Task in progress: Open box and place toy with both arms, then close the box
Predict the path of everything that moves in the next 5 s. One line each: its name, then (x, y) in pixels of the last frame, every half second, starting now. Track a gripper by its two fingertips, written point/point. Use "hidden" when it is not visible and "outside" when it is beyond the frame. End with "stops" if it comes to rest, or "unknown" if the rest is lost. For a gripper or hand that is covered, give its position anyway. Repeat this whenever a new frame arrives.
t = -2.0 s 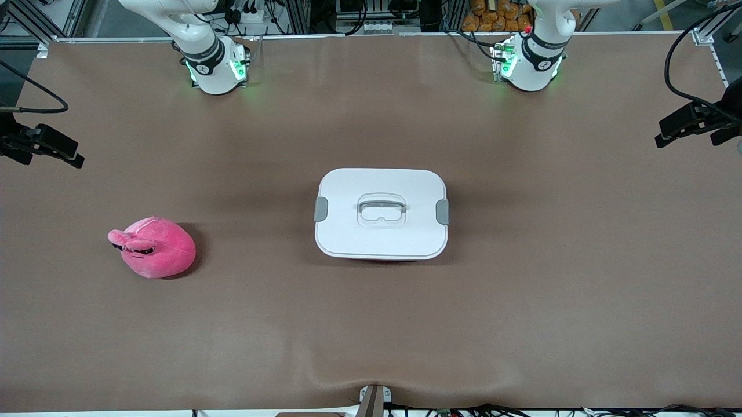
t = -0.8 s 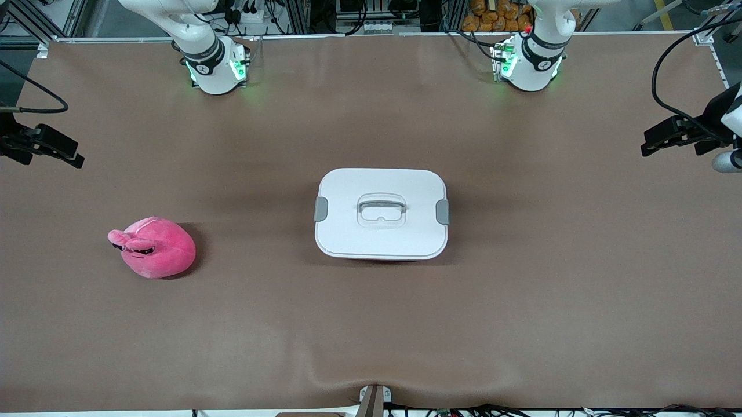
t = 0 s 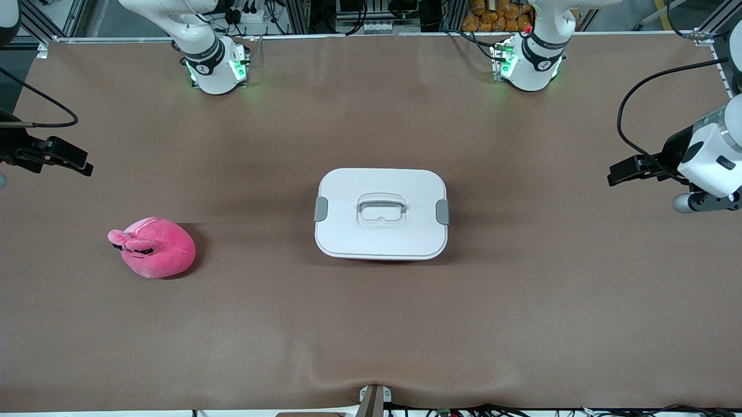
robot's left gripper: (610, 182)/(655, 177) (576, 196)/(617, 182) (552, 207)/(588, 187) (528, 217)/(557, 190) (506, 227)/(530, 198) (484, 234)/(503, 202) (454, 240)/(464, 204) (423, 245)/(428, 209) (399, 246)/(396, 210) (381, 232)/(378, 197) (386, 223)/(385, 190)
robot's right gripper: (43, 169)/(89, 172) (64, 182)/(110, 183) (77, 196)/(120, 197) (91, 230)/(133, 216) (101, 248)/(135, 220) (113, 274)/(135, 238) (129, 286)/(138, 249) (144, 266)/(149, 231) (130, 262)/(137, 228) (135, 260)/(141, 226) (142, 250)/(143, 240)

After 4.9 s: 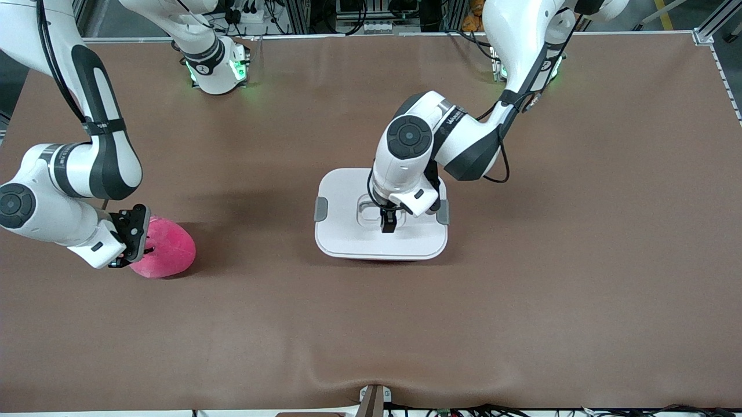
pink plush toy: (155, 247) (157, 248) (159, 250) (150, 254) (153, 246) (156, 238) (156, 234) (153, 231) (152, 227) (155, 226) (158, 220)
robot's left gripper: (384, 225)/(383, 191) (381, 218)/(382, 185) (381, 215)/(382, 190) (381, 214)/(382, 194) (381, 213)/(381, 197) (380, 212)/(381, 200) (381, 210)/(381, 203) stops
robot's right gripper: (141, 252)/(143, 238) (142, 248)/(143, 244) (140, 250)/(141, 246) (125, 252)/(127, 248) (128, 242)/(130, 238) (130, 231)/(132, 227) (128, 228)/(131, 224) (126, 225)/(129, 221) (125, 220)/(128, 216) (126, 220)/(129, 216) (130, 213)/(134, 209)

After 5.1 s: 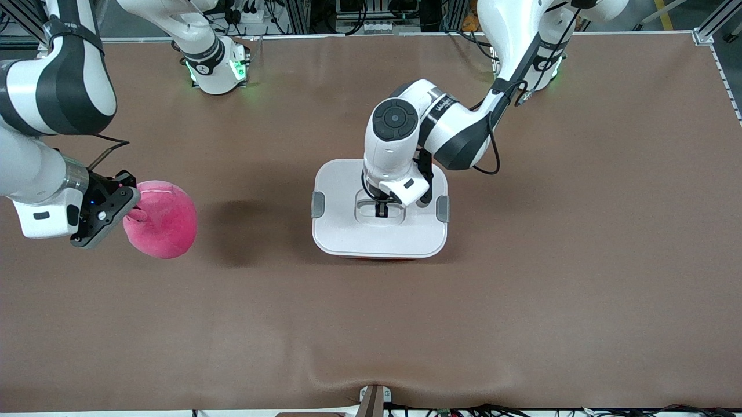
white box lid with grey handle: (380, 209) (398, 212) (433, 224) (485, 246) (522, 248) (555, 247) (585, 247) (582, 246) (578, 245) stops
pink plush toy: (159, 219) (183, 214) (209, 209) (246, 196) (285, 181) (316, 189) (346, 199) (349, 204) (352, 208) (355, 216) (368, 218)
robot's left gripper: (379, 206)/(379, 203) (385, 202)/(386, 199) (432, 219)/(432, 216) (489, 243)/(490, 240) (530, 245)/(531, 242) (561, 247)/(561, 244) (594, 245)/(595, 243) (588, 244)/(589, 241) stops
robot's right gripper: (132, 212)/(135, 208) (152, 205)/(156, 202) (180, 198)/(184, 195) (224, 184)/(229, 181) (267, 167)/(272, 165) (313, 173)/(317, 171) (333, 185)/(338, 184) (341, 191)/(345, 190) (344, 196)/(348, 195) (345, 205)/(349, 204) (359, 208)/(363, 207)

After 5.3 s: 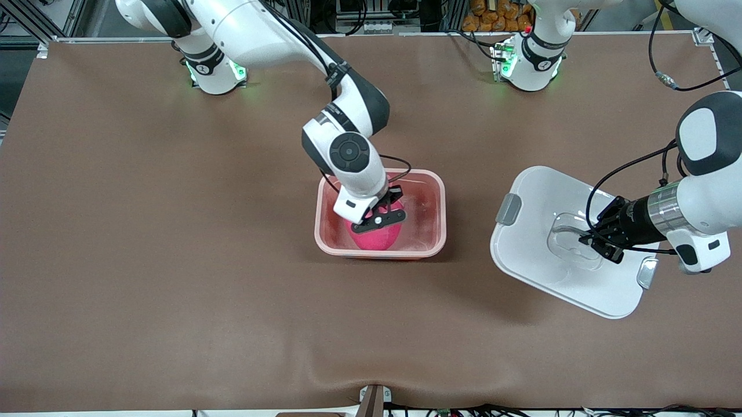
white box lid with grey handle: (574, 242) (573, 242) (573, 241) (570, 241) (560, 239) (551, 238) (504, 238) (455, 240) (437, 241) (421, 239) (400, 230)
robot's left gripper: (583, 241)/(584, 238) (583, 241)/(583, 238) (583, 240)/(583, 237) (583, 240)/(583, 237) (583, 240)/(583, 237) (566, 237)/(567, 235) (513, 237)/(514, 234) (458, 237)/(458, 234) (438, 240)/(438, 237) (424, 239)/(424, 236) (399, 227)/(399, 224)
robot's right gripper: (379, 207)/(383, 206) (401, 219)/(405, 218) (404, 220)/(415, 216) (388, 230)/(420, 219) (350, 232)/(386, 224) (256, 237)/(296, 230) (111, 218)/(151, 203) (38, 161)/(84, 148) (34, 137)/(82, 130) stops

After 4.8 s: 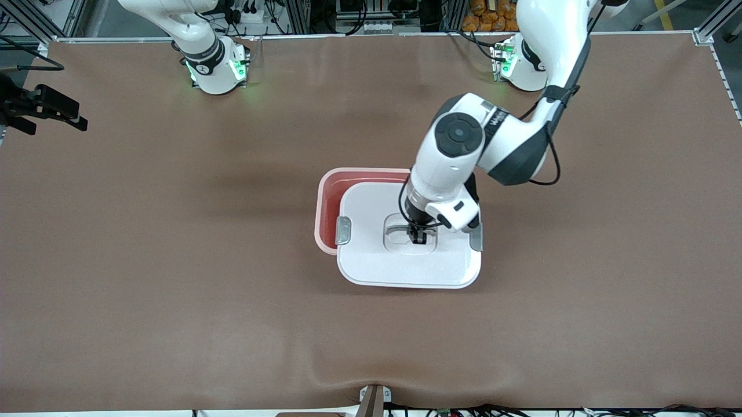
white box lid with grey handle: (409, 235) (388, 224) (385, 215) stops
robot's left gripper: (411, 233)/(411, 230) (388, 219)/(388, 216) (382, 207)/(382, 205) (380, 207)/(380, 205) (376, 204)/(376, 202) (381, 203)/(381, 201) (380, 206)/(380, 204) (381, 207)/(381, 205) (380, 208)/(380, 206) (380, 208)/(380, 206) (383, 215)/(383, 204)

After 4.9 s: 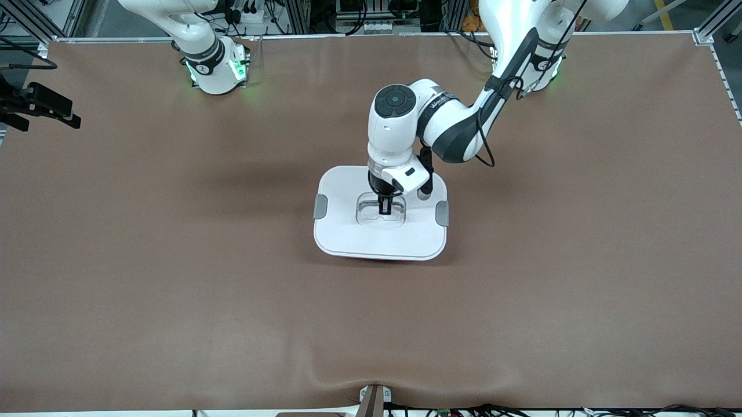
robot's left gripper: (383, 213)/(383, 206) (385, 218)/(386, 189) (428, 236)/(432, 202) (503, 251)/(514, 215) (560, 256)/(581, 224) (593, 235)/(627, 213) (639, 185)/(687, 176) (662, 139)/(716, 134) (658, 137)/(714, 137) (657, 140)/(711, 140) (654, 144)/(708, 144)

